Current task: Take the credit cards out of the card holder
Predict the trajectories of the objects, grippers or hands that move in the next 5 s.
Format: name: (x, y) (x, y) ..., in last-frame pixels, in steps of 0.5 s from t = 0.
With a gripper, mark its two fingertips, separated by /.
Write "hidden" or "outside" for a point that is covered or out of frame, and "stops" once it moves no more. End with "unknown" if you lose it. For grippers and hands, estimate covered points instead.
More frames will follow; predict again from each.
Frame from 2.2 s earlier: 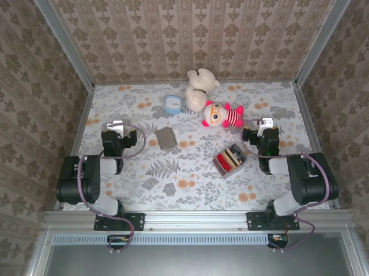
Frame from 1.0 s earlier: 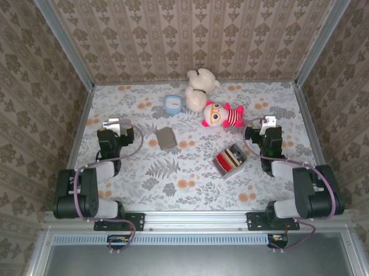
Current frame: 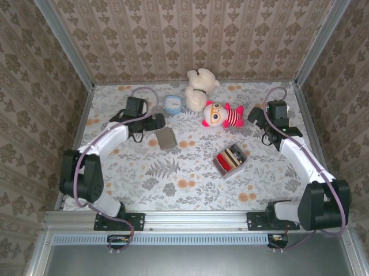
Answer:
grey card holder: (166, 138) (166, 138) (166, 138) (164, 139) (165, 141) (175, 141) (178, 145) (175, 147) (174, 148) (172, 148) (171, 150)
robot's left gripper: (142, 126)/(160, 122) (157, 133)/(175, 132) (161, 132)/(177, 135) (164, 136)/(173, 139) (165, 137)/(167, 137) (175, 132)/(177, 132) (165, 141)/(176, 136) (135, 150)/(151, 142) (125, 155)/(142, 145) (129, 158)/(146, 148) (145, 160)/(157, 152)
robot's right gripper: (255, 114)/(274, 124) (250, 116)/(268, 127) (249, 118)/(266, 129) (247, 118)/(264, 129) (245, 118)/(261, 129) (237, 118)/(253, 129) (212, 119)/(228, 127) (170, 132)/(186, 132) (170, 137)/(187, 133) (183, 140)/(198, 136) (178, 149)/(193, 145)

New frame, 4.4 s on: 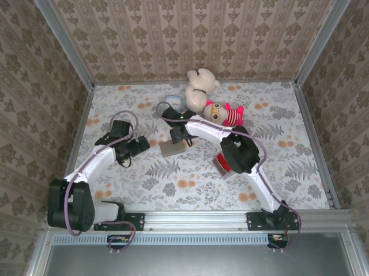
robot's left gripper: (127, 156)/(145, 146) (141, 161)/(154, 151) (155, 158)/(162, 153) (159, 154)/(164, 150) (163, 152)/(167, 148) (165, 149)/(166, 148) (165, 148)/(166, 147) (165, 148)/(166, 148) (165, 148)/(165, 148) (164, 150)/(164, 150) (159, 152)/(165, 147)
robot's right gripper: (180, 138)/(195, 133) (181, 151)/(196, 146) (172, 148)/(180, 146) (175, 154)/(181, 152) (177, 154)/(183, 152) (180, 149)/(187, 147) (173, 146)/(180, 145) (173, 148)/(178, 146) (176, 147)/(179, 146) (188, 143)/(188, 143) (181, 144)/(185, 143)

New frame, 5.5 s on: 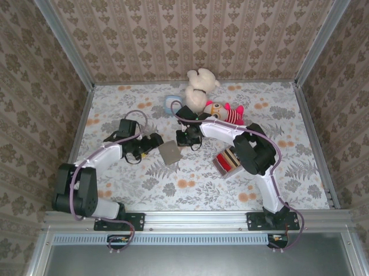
grey card holder: (170, 152) (171, 148) (169, 153) (175, 151) (177, 150) (178, 150) (179, 150) (179, 150) (179, 150) (177, 151) (170, 153)
robot's left gripper: (148, 152)/(161, 143) (138, 155)/(153, 145) (140, 156)/(153, 145) (156, 159)/(167, 149) (164, 153)/(176, 145) (165, 156)/(177, 148) (164, 151)/(173, 144) (165, 153)/(175, 146) (166, 154)/(175, 147) (170, 153)/(176, 149) (165, 154)/(165, 153)
robot's right gripper: (180, 145)/(182, 145) (172, 138)/(173, 138) (177, 139)/(179, 139) (195, 140)/(196, 140) (198, 140)/(199, 140) (199, 141)/(200, 141) (199, 142)/(201, 142) (199, 142)/(201, 142) (197, 144)/(199, 144) (195, 145)/(196, 145) (192, 145)/(197, 145)

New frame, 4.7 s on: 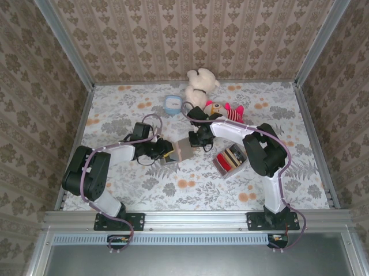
grey card holder: (176, 152) (166, 154) (159, 156) (161, 156) (161, 156) (162, 156) stops
robot's left gripper: (172, 152)/(174, 150) (158, 155)/(159, 154) (158, 153)/(166, 149) (167, 146)/(174, 140) (168, 143)/(172, 140) (160, 144)/(163, 141) (160, 153)/(162, 150) (162, 154)/(165, 152) stops
robot's right gripper: (195, 145)/(196, 145) (189, 138)/(198, 138) (188, 137)/(199, 137) (186, 135)/(197, 135) (172, 144)/(178, 144) (167, 154)/(170, 154) (171, 154)/(174, 154) (173, 155)/(176, 155) (173, 155)/(176, 155) (174, 154)/(176, 154) (175, 151)/(178, 152)

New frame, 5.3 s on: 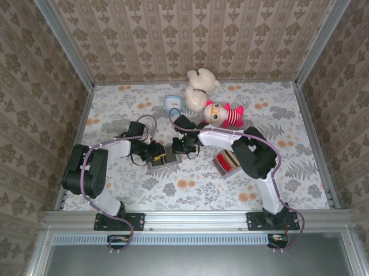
black credit card: (170, 154) (169, 154) (168, 154) (160, 152) (152, 150) (154, 133) (165, 122) (172, 121) (185, 121) (225, 133) (238, 151)
robot's left gripper: (162, 156)/(165, 154) (163, 156)/(164, 154) (163, 154)/(164, 153) (159, 156)/(159, 156) (147, 153)/(147, 153) (149, 133)/(149, 133) (160, 121)/(160, 121) (161, 123)/(161, 123) (152, 134)/(160, 126) (139, 141)/(154, 133) (137, 139)/(151, 130)
robot's right gripper: (175, 152)/(177, 152) (174, 153)/(176, 153) (174, 153)/(176, 153) (174, 152)/(176, 152) (173, 151)/(176, 151) (166, 127)/(174, 129) (166, 120)/(172, 123) (171, 123)/(172, 123) (183, 122)/(183, 122) (230, 132)/(231, 132) (241, 151)/(241, 150)

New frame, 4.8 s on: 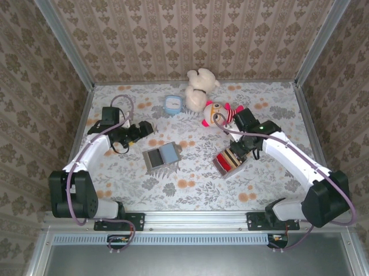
black credit card: (238, 150) (238, 152) (234, 147) (233, 140) (233, 138) (233, 141) (233, 142) (233, 143) (233, 144) (233, 144) hidden
clear plastic box of cards: (230, 160) (231, 161) (229, 156) (228, 153) stops
robot's left gripper: (137, 140)/(152, 131) (137, 139)/(152, 130) (138, 139)/(152, 130) (138, 139)/(152, 130) (138, 139)/(152, 130) (138, 139)/(152, 130) (138, 139)/(152, 130) (138, 141)/(152, 132) (140, 151)/(151, 143) (145, 158)/(148, 155) (145, 157)/(148, 154)
robot's right gripper: (238, 148)/(239, 148) (240, 152)/(240, 152) (237, 149)/(237, 149) (232, 142)/(232, 141) (234, 136)/(234, 136) (234, 140)/(235, 140) (234, 142)/(238, 140) (226, 132)/(235, 128) (194, 133)/(205, 133) (164, 147)/(169, 147) (159, 151)/(162, 152)

